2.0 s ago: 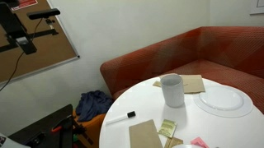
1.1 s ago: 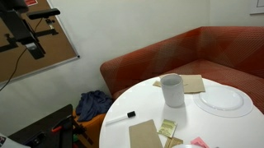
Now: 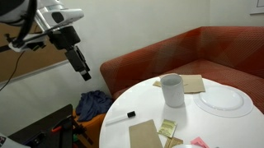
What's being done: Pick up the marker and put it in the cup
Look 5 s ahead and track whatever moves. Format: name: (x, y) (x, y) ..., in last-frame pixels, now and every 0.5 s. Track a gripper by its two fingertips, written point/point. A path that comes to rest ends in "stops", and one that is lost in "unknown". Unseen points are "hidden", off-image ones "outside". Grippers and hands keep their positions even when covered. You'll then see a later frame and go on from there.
white marker with black cap: (121, 118) (121, 118) (121, 118) (121, 118) (121, 118) (121, 118) (121, 117) (121, 114) (120, 104) (120, 94) (124, 80)
gripper: (89, 79)/(88, 71) (101, 91)/(99, 82) (110, 101)/(109, 90) (117, 109)/(116, 97) (119, 115)/(118, 103) (123, 119)/(122, 107) (125, 120)/(125, 112) (127, 115)/(127, 112) (129, 106)/(129, 104) (126, 94)/(125, 92) (130, 79)/(128, 77)

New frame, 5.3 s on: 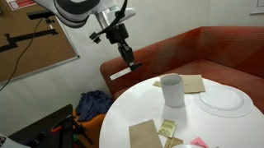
white marker with black cap: (126, 72) (132, 66) (138, 61) (144, 58) (149, 56) (153, 57) (157, 57) (162, 58) (167, 63) (172, 69) (175, 71)
gripper: (134, 70)/(133, 69) (140, 63)/(138, 62) (146, 58)/(144, 58) (151, 56)/(150, 55) (155, 53)/(155, 52) (159, 54)/(160, 52) (159, 56)/(161, 54) (165, 54)/(167, 52) (173, 56)/(175, 53) (176, 66)/(178, 63) (177, 74)/(179, 72)

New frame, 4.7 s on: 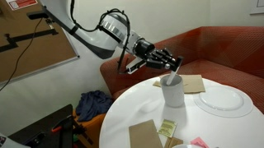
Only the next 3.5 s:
white marker with black cap: (174, 71) (175, 72) (176, 72) (177, 79) (174, 86) stops
gripper: (177, 70)/(179, 68) (175, 77)/(179, 73) (169, 80)/(180, 70) (171, 75)/(178, 66) (170, 70)/(176, 63) (160, 60)/(167, 52) (144, 45)/(153, 38) (136, 41)/(145, 34)

